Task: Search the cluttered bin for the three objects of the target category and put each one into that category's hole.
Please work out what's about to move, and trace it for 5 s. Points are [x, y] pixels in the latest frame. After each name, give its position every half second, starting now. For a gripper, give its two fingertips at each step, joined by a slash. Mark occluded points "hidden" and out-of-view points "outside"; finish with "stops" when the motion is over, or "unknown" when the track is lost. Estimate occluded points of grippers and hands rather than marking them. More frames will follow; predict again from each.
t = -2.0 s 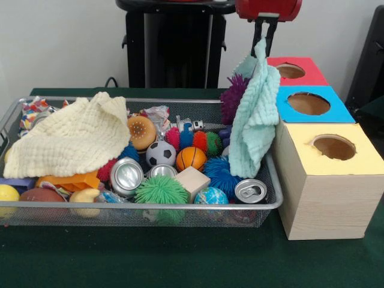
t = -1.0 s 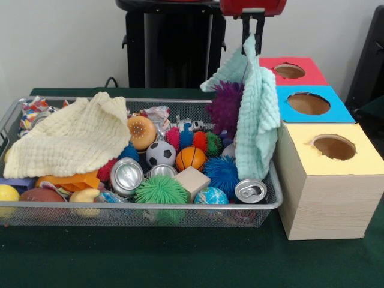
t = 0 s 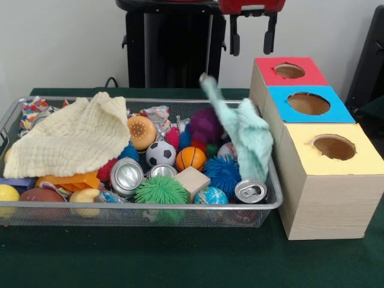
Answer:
gripper: [257, 51]/[243, 52] [260, 51]/[236, 54] [267, 54]/[242, 56] [261, 85]/[236, 88] [259, 110]/[234, 113] [262, 116]/[236, 120] [272, 114]/[245, 118] [278, 129]/[248, 135] [272, 161]/[240, 167] [243, 185]/[212, 191] [177, 187]/[145, 191]

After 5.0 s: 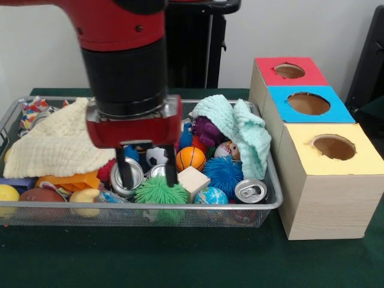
gripper: [161, 185]/[128, 189] [131, 180]/[97, 183] [155, 185]/[122, 189] [167, 195]/[135, 200] [158, 203]/[129, 207] [144, 196]/[115, 201] [136, 189]/[108, 194] [136, 201]/[109, 205] [154, 211]/[128, 216] [152, 208]/[126, 214] [136, 194]/[110, 199]

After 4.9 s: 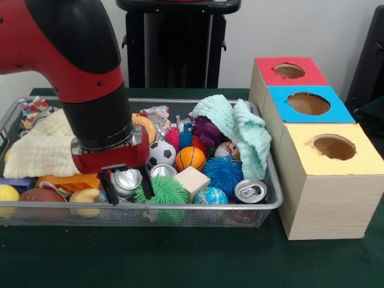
crushed plastic bottle with blue label: [115, 202] [115, 202] [115, 202] [117, 202] [119, 200] [118, 199] [122, 199] [126, 200] [131, 198] [139, 179] [151, 152]
gripper: [145, 200]/[119, 206] [123, 188]/[97, 193] [111, 190]/[87, 194] [118, 196]/[93, 201] [123, 192]/[99, 197] [127, 198]/[103, 203] [136, 214]/[113, 219] [136, 222]/[130, 223] [139, 221]/[134, 222] [144, 206]/[138, 207] [156, 170]/[150, 171]

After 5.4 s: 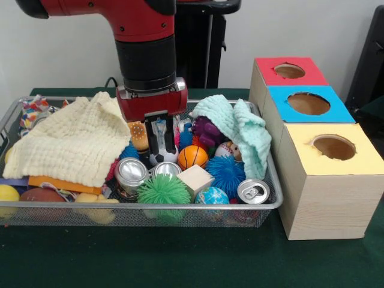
crushed plastic bottle with blue label: [160, 132] [175, 114] [190, 95] [205, 80] [226, 66] [251, 51] [266, 45] [272, 46] [269, 54] [273, 57] [296, 56]
gripper: [162, 154]/[157, 156] [175, 139]/[170, 140] [190, 117]/[185, 118] [205, 98]/[200, 98] [227, 83]/[222, 83] [246, 69]/[242, 69] [263, 62]/[259, 62] [272, 60]/[267, 60] [266, 69]/[261, 69] [266, 73]/[262, 73] [287, 71]/[282, 70]

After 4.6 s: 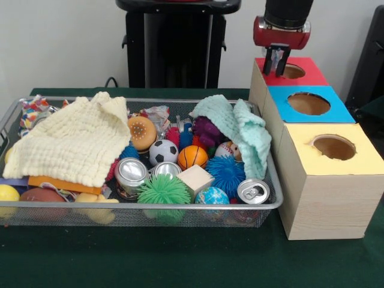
crushed plastic bottle with blue label: [275, 57] [301, 57] [314, 64] [316, 67] [318, 68] [346, 101] hidden hidden hidden hidden hidden
gripper: [270, 73]/[266, 72] [299, 72]/[295, 72] [314, 83]/[309, 83] [313, 84]/[308, 83] [314, 84]/[309, 83] [314, 84]/[312, 84] [317, 81]/[317, 81] [326, 68]/[326, 68] [322, 90]/[322, 90] [314, 108]/[314, 108] [313, 113]/[313, 113]

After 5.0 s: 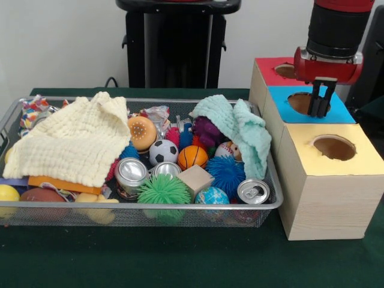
gripper: [313, 113]/[313, 113] [313, 113]/[313, 113] [312, 115]/[312, 115] [311, 114]/[311, 114] [309, 110]/[309, 110] [315, 85]/[315, 85] [302, 80]/[302, 80] [264, 106]/[264, 106] [257, 136]/[257, 136] [268, 153]/[264, 153] [275, 155]/[248, 156]

